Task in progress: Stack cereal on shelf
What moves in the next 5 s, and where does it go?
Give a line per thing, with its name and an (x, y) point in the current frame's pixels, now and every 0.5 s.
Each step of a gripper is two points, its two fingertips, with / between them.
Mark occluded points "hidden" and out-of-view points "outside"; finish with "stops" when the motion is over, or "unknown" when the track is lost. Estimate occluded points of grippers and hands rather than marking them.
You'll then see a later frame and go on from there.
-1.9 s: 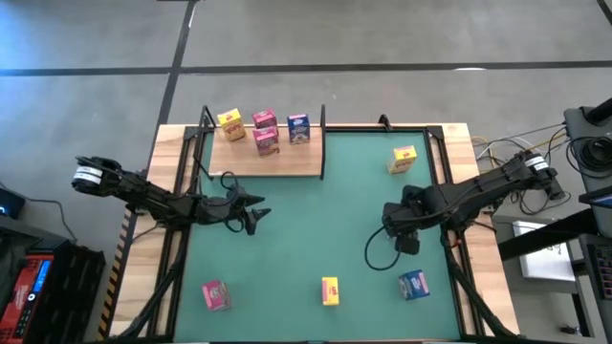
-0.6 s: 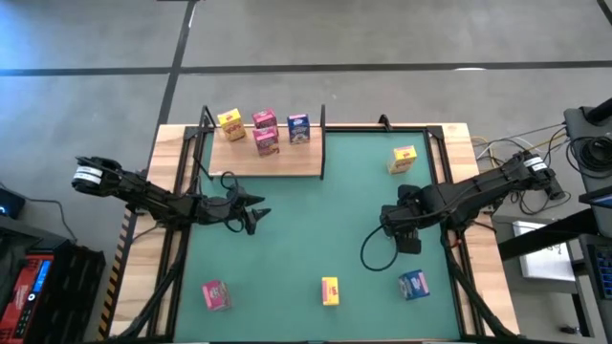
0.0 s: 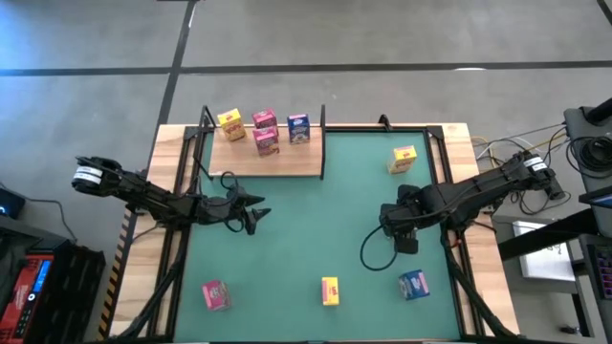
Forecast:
blue cereal box: hidden hidden hidden hidden hidden hidden hidden hidden (371, 227) (347, 217) (327, 200)
robot's right gripper: (393, 235)/(394, 219) (398, 240)/(397, 223) (397, 240)/(396, 223) (396, 241)/(395, 224) (393, 241)/(392, 224) (395, 236)/(394, 219) (399, 236)/(398, 221) (395, 235)/(395, 228) (374, 239)/(373, 232) (353, 226)/(353, 219) (336, 203)/(337, 195)

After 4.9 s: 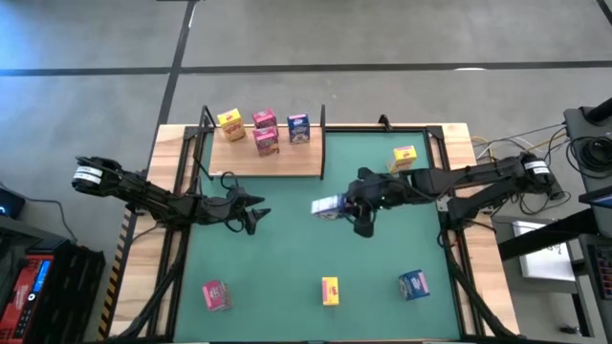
blue cereal box: (328, 206) (323, 175) (316, 162) (307, 157) (298, 152) (300, 147) (301, 143) stops
robot's right gripper: (340, 209)/(340, 202) (333, 176)/(335, 170) (323, 164)/(325, 156) (311, 159)/(312, 151) (302, 154)/(302, 146) (304, 146)/(304, 139) (304, 146)/(303, 139) (303, 146)/(303, 138) (304, 146)/(303, 139) (304, 147)/(304, 136) (301, 141)/(301, 130)

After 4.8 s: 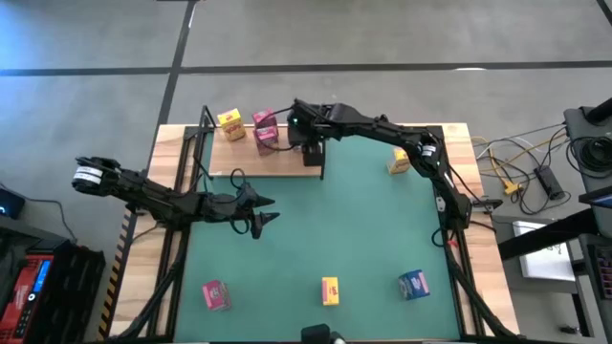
robot's right gripper: (302, 144)/(302, 132) (298, 147)/(298, 135) (294, 147)/(295, 136) (297, 143)/(297, 132) (298, 144)/(298, 133) (298, 144)/(298, 133) (297, 146)/(298, 133) (295, 137)/(297, 121) (312, 152)/(317, 138) (342, 164)/(349, 150) (390, 171)/(394, 156)

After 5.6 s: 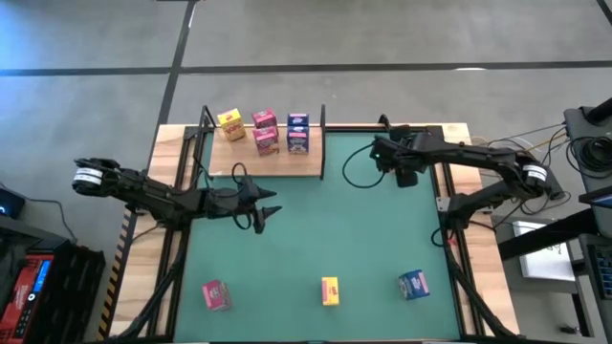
yellow cereal box: (402, 160) (402, 160) (402, 160) (402, 160) (397, 163) (374, 180) (343, 196) (321, 205) (314, 207) stops
robot's left gripper: (277, 195)/(282, 207) (277, 194)/(282, 206) (277, 194)/(282, 206) (277, 193)/(282, 206) (277, 193)/(282, 205) (277, 193)/(282, 205) (277, 193)/(282, 205) (281, 196)/(284, 209) (285, 198)/(287, 212) (306, 193)/(310, 210) (308, 188)/(314, 204)
robot's right gripper: (395, 161)/(393, 146) (397, 155)/(396, 141) (394, 162)/(392, 148) (393, 162)/(393, 148) (394, 161)/(394, 152) (374, 172)/(377, 165) (344, 189)/(346, 182) (325, 198)/(326, 190) (315, 200)/(314, 191) stops

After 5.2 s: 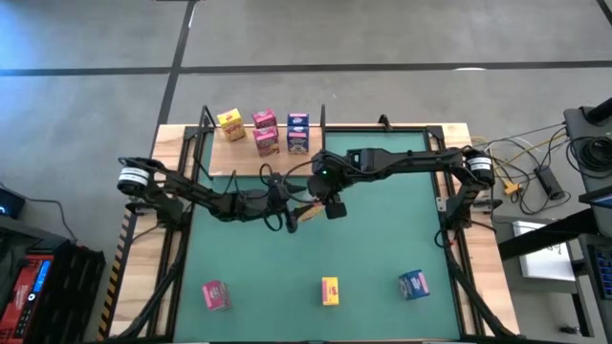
yellow cereal box: (310, 206) (309, 204) (309, 200) (281, 192) (260, 183) (261, 183) (267, 185) (272, 186) (268, 192) (262, 197) (262, 197)
robot's left gripper: (307, 189)/(314, 204) (308, 191)/(314, 203) (308, 193)/(311, 200) (279, 185)/(283, 191) (255, 180)/(259, 185) (255, 179)/(260, 184) (264, 179)/(270, 184) (267, 184)/(272, 188) (264, 187)/(272, 194) (260, 185)/(268, 195) (255, 177)/(264, 188)
robot's right gripper: (312, 198)/(309, 189) (311, 199)/(308, 189) (327, 201)/(325, 187) (341, 202)/(340, 188) (341, 203)/(340, 190) (341, 204)/(340, 190) (339, 203)/(338, 190) (337, 202)/(336, 189) stops

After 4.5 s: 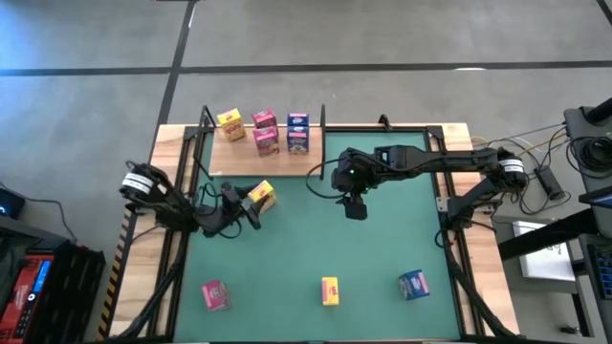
yellow cereal box: (262, 197) (262, 197) (262, 197) (262, 197) (262, 197) (262, 196) (258, 190) (252, 180) (244, 166) (238, 153) (237, 148)
robot's left gripper: (260, 185)/(268, 195) (255, 177)/(264, 188) (264, 167)/(275, 178) (258, 180)/(266, 191) (257, 182)/(267, 199) (254, 186)/(263, 202) (256, 187)/(262, 198) (254, 187)/(257, 192) (237, 161)/(241, 166) (227, 141)/(230, 146) (227, 141)/(230, 146)

